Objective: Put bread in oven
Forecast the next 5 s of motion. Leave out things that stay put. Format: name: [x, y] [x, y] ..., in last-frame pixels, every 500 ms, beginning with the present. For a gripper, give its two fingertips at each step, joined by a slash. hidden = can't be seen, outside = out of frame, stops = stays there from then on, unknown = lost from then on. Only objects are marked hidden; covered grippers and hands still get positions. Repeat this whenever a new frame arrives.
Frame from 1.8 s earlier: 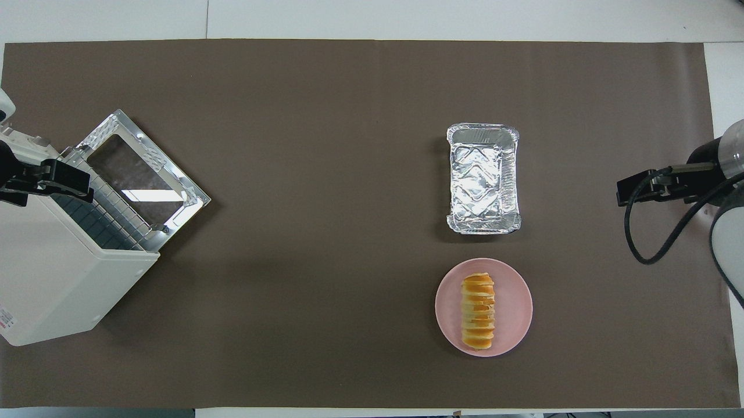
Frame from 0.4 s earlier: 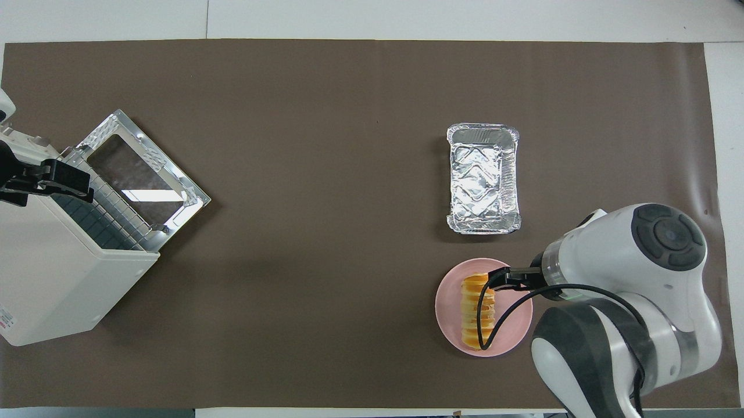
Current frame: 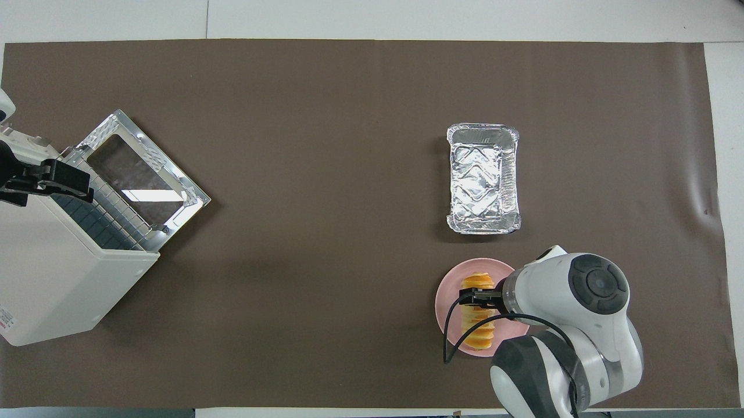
ridged golden bread loaf: [478, 311] [478, 311] [480, 312] [508, 238] [507, 188] [480, 179] [474, 177] [475, 176] [475, 176] [476, 176] [470, 168]
robot's right gripper: [511, 303]/[469, 299] [497, 309]/[465, 305] [484, 309]/[478, 308] [520, 224]/[515, 224] [488, 159]/[484, 159] [479, 174]/[475, 173] [481, 174]/[471, 173] [525, 159]/[483, 156] [531, 178]/[492, 174] [516, 185]/[506, 184] [487, 163]/[486, 163]

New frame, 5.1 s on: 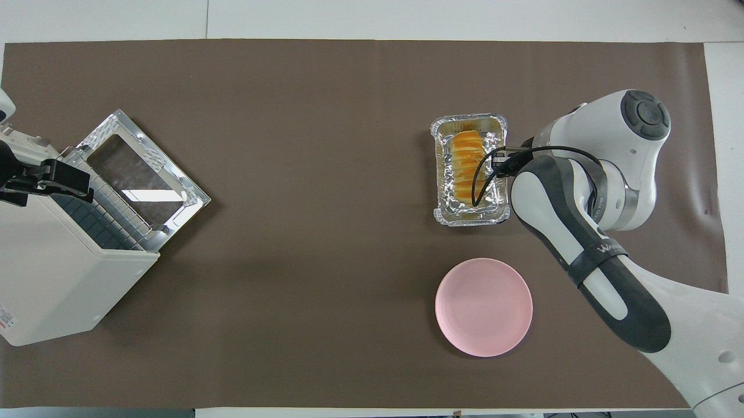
ridged golden bread loaf: [468, 166] [342, 154] [304, 165] [285, 173] [288, 173] [288, 173] [288, 173] [288, 173] [293, 173] stops
aluminium foil tray: [471, 170] [340, 156] [302, 168] [283, 175] stops
robot's left gripper: [86, 195]/[23, 199] [86, 195]/[23, 199] [86, 195]/[23, 199] [86, 195]/[23, 199] [88, 194]/[25, 198] [168, 176]/[110, 176] [297, 152]/[250, 152] [333, 171]/[292, 173] [335, 177]/[303, 179] [317, 180]/[316, 180] [315, 181]/[315, 181]
robot's right gripper: [474, 157]/[473, 157] [373, 160]/[372, 160] [310, 183]/[309, 183] [315, 179]/[313, 179] [362, 160]/[329, 161] [465, 132]/[414, 136] [597, 161]/[543, 165] [664, 185]/[606, 187] [679, 180]/[619, 181] [676, 185]/[616, 188] [675, 191]/[615, 194]

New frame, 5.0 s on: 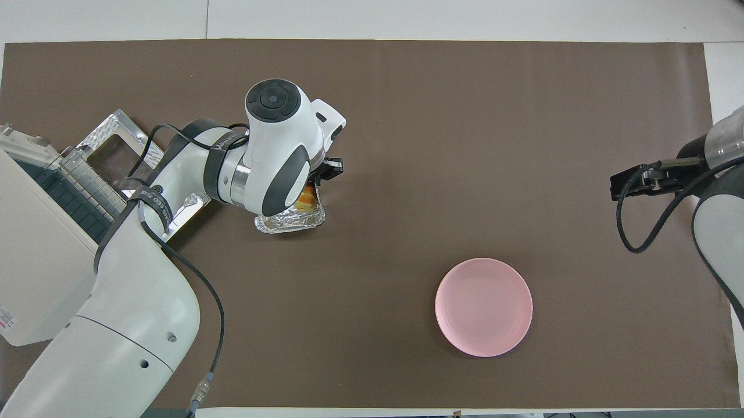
ridged golden bread loaf: [298, 174] [248, 168] [189, 159] [131, 165] [96, 175] [91, 192] [80, 198] [74, 201] stops
aluminium foil tray: [286, 176] [247, 173] [189, 166] [129, 170] [92, 179] [89, 193] [79, 193] [74, 193] stops
robot's left gripper: [314, 182]/[314, 182] [274, 166]/[273, 166] [187, 143]/[186, 144] [149, 140]/[148, 140] [125, 154]/[124, 155] [121, 175]/[120, 175] [104, 184]/[103, 184] [101, 187]/[100, 188] [109, 184]/[94, 192] [120, 164]/[72, 184] [95, 154]/[38, 163]

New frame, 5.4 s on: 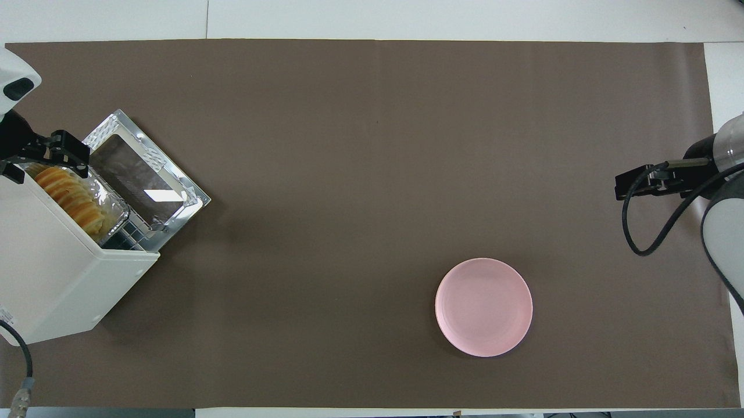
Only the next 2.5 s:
robot's left gripper: [77, 182]/[15, 185] [80, 216]/[18, 215] [71, 211]/[9, 212] [74, 210]/[12, 211] [78, 208]/[16, 208] [92, 202]/[30, 198]

